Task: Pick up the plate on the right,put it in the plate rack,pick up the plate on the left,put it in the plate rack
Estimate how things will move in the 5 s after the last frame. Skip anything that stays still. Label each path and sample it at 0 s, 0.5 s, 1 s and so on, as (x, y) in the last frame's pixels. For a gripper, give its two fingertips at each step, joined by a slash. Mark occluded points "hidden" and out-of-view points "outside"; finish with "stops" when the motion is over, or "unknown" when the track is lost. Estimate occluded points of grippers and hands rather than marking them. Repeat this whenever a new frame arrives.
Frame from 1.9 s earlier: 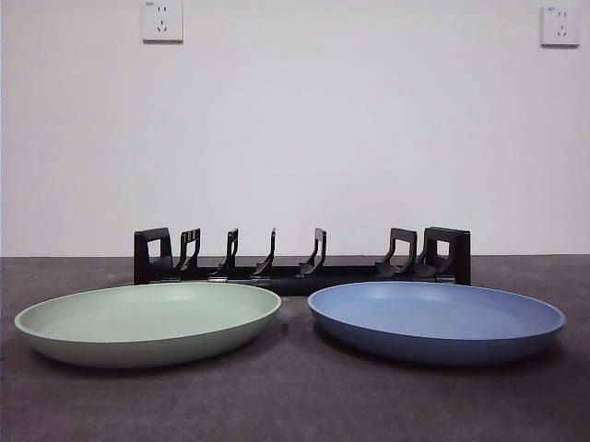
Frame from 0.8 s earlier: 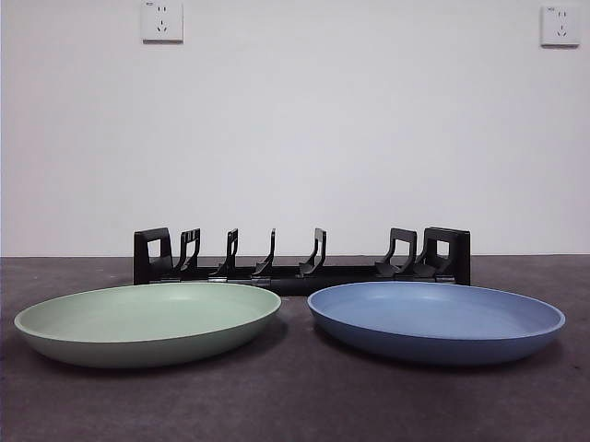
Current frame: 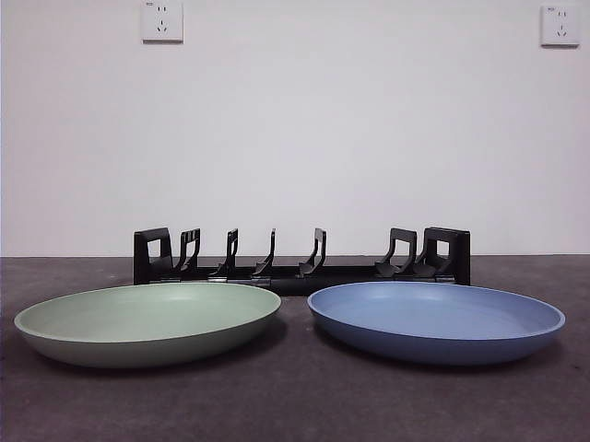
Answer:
blue plate: (436, 322) (436, 322) (436, 322) (436, 322) (436, 323) (435, 299) (420, 167) (377, 70) (372, 78) (355, 76) (316, 68)
left gripper: outside outside outside (97, 21)/(110, 0) (104, 53)/(117, 6) (121, 64)/(137, 32) (184, 90)/(202, 54) (279, 106)/(301, 46) (276, 98)/(278, 72) (281, 96)/(282, 70) (302, 73)/(297, 58)
right gripper: outside outside (529, 119)/(588, 148) (497, 256)/(586, 285) (509, 303)/(563, 320) (520, 295)/(531, 295) (505, 163)/(515, 163) (469, 74)/(480, 76) (473, 72)/(484, 74) (441, 61)/(451, 91) outside

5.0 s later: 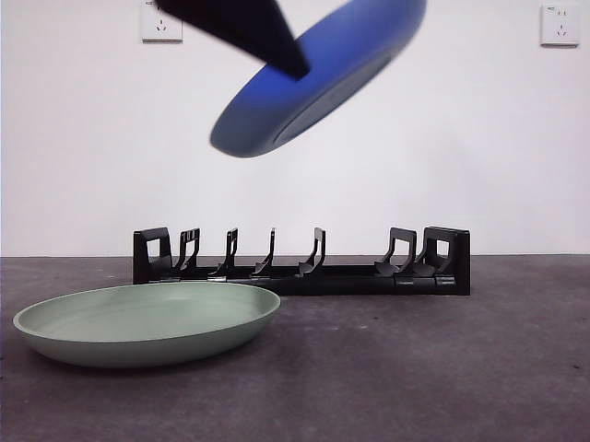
blue plate: (319, 68) (255, 73) (227, 134) (224, 188) (222, 208) (221, 213) stops
left gripper: (303, 75)/(299, 59) (259, 45)/(251, 38) (241, 101)/(231, 97) (242, 160)/(232, 156) (238, 184)/(230, 179) (235, 194)/(218, 193) outside outside outside outside outside
right gripper: outside outside outside outside outside outside outside (318, 105)/(364, 126) (253, 244)/(300, 255) (246, 274)/(291, 281) (240, 282)/(285, 289)

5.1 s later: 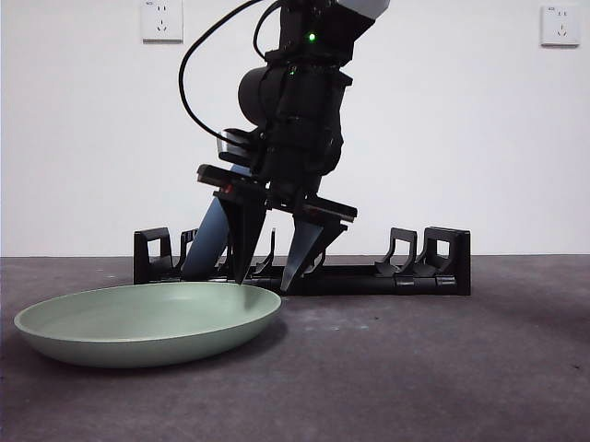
green plate: (147, 324) (147, 324) (147, 324) (148, 324) (160, 321) (222, 133) (237, 49) (248, 61) (248, 63) (273, 55) (309, 65)
left gripper: outside outside outside outside outside (21, 15)/(95, 22) (149, 101)/(181, 37) (167, 86)/(182, 49) (183, 75)/(189, 49) (238, 44)/(238, 25) (312, 30)/(306, 21)
right gripper: (239, 284)/(283, 291) (243, 290)/(277, 295) (252, 306)/(273, 303) (261, 303)/(267, 303) (277, 286)/(284, 286) (333, 128)/(341, 129) (348, 63)/(356, 65) (357, 66)/(366, 68) (357, 61)/(369, 66) (357, 55)/(373, 66) outside

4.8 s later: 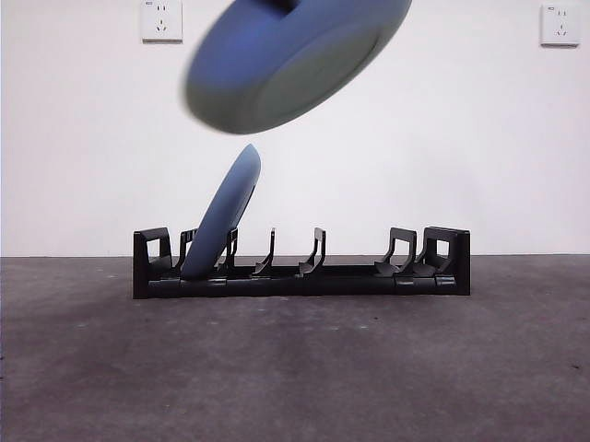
green plate: (299, 45) (321, 90) (323, 132) (318, 177) (315, 203) (313, 214) stops
left gripper: (290, 10)/(288, 0) (338, 55)/(329, 46) (352, 101)/(342, 95) (349, 151)/(339, 147) (345, 181)/(335, 176) (343, 196)/(328, 192) (343, 180)/(315, 182) (313, 76)/(285, 89) (288, 6)/(258, 28) outside outside

